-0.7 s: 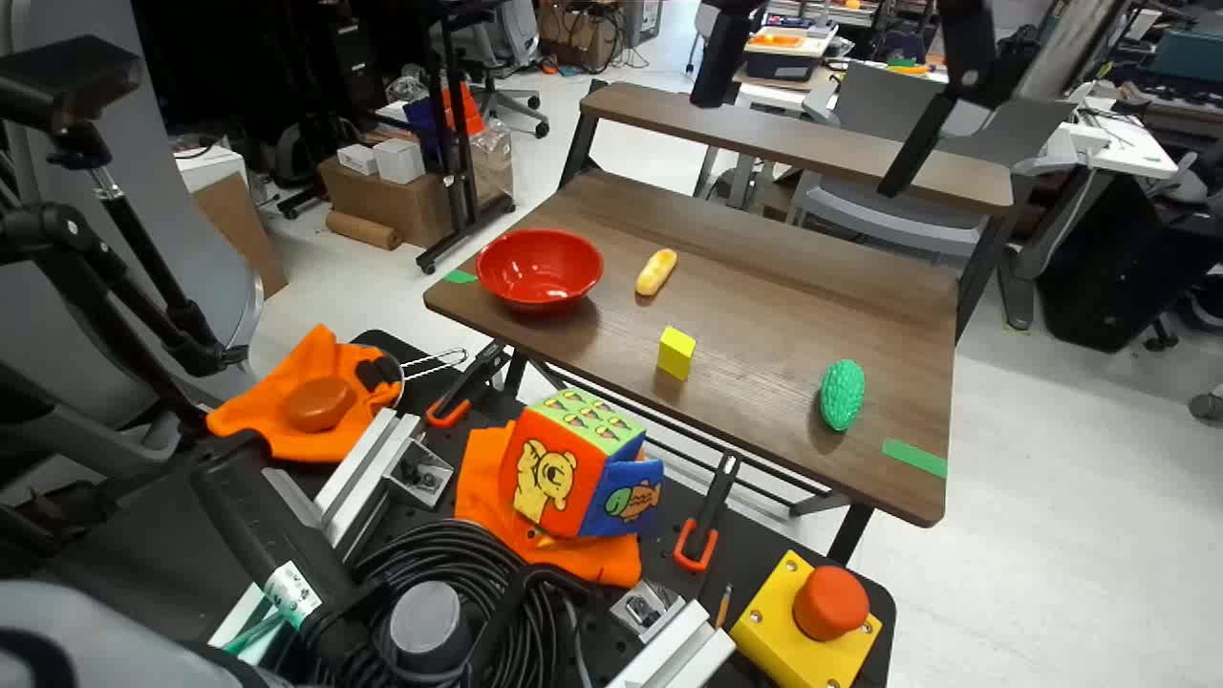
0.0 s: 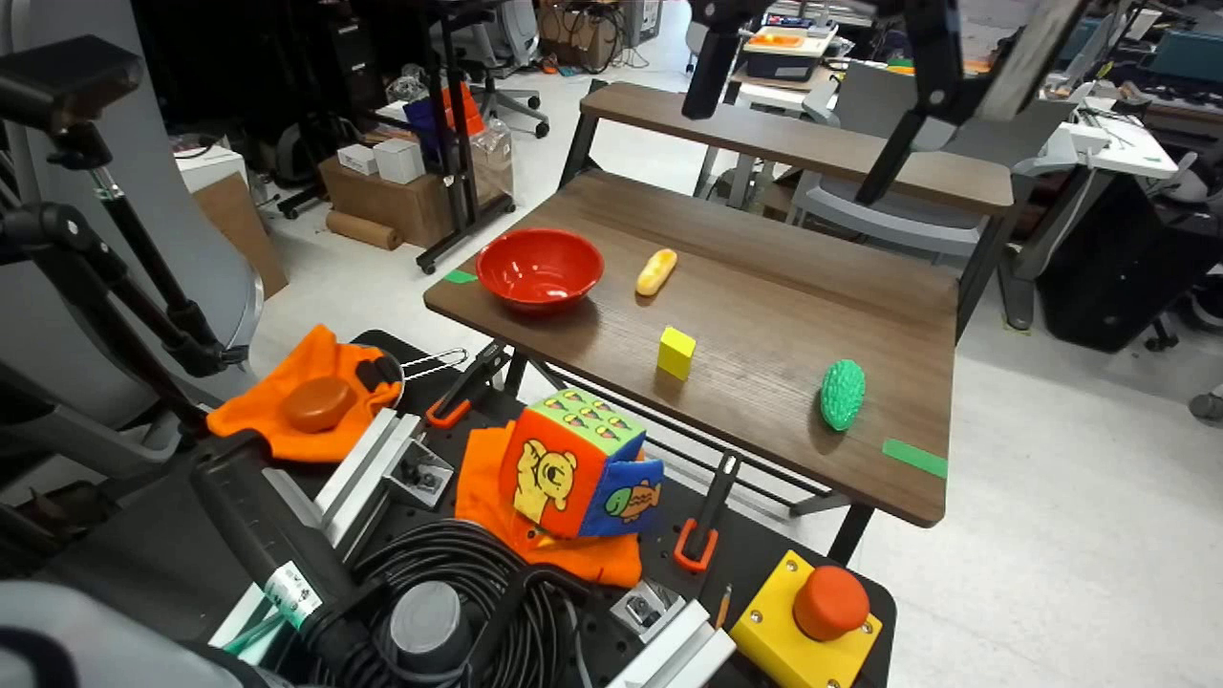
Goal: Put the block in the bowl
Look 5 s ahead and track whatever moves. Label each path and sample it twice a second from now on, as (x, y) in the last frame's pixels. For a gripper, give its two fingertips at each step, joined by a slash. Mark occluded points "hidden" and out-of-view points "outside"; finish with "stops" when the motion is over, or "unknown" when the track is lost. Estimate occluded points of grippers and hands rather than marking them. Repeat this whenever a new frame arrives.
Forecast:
yellow block: (676, 352) (676, 352) (676, 352) (676, 352) (670, 350) (653, 333) (601, 274) (548, 221) (536, 240) (536, 272) (539, 281)
black robot gripper: (694, 117)/(864, 203) (667, 196)/(796, 261) (640, 276)/(728, 319) (636, 326)/(709, 355) (642, 347)/(690, 364) (631, 336)/(669, 350) (580, 278)/(616, 289) (527, 224)/(564, 232) (516, 241)/(552, 250) (516, 274)/(551, 284) (506, 271)/(556, 283)

